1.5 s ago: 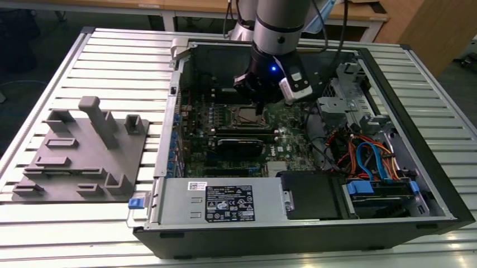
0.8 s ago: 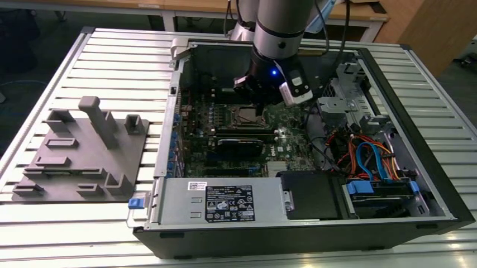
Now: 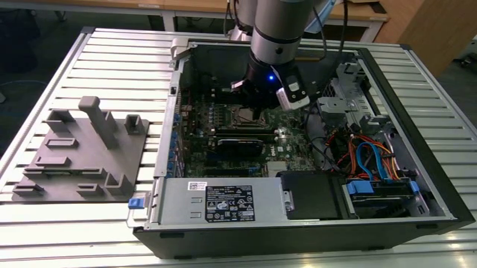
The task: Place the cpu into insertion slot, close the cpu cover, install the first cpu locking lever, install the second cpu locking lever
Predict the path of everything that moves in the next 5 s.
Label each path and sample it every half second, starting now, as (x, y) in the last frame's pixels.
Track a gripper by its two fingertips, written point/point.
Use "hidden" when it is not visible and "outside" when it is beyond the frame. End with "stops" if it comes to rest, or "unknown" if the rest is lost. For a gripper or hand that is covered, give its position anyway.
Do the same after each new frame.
metal cpu locking lever: (259, 121) (257, 121) (255, 122) (253, 122) (252, 123) (251, 123) (250, 124) (249, 124) stops
gripper: (254, 121)/(254, 121) (251, 122)/(251, 122) (248, 123)/(248, 123) (242, 124)/(242, 124) (242, 125)/(242, 125) (242, 126)/(242, 126) (240, 128)/(240, 128) (238, 129)/(238, 129) (236, 129)/(236, 129) stops

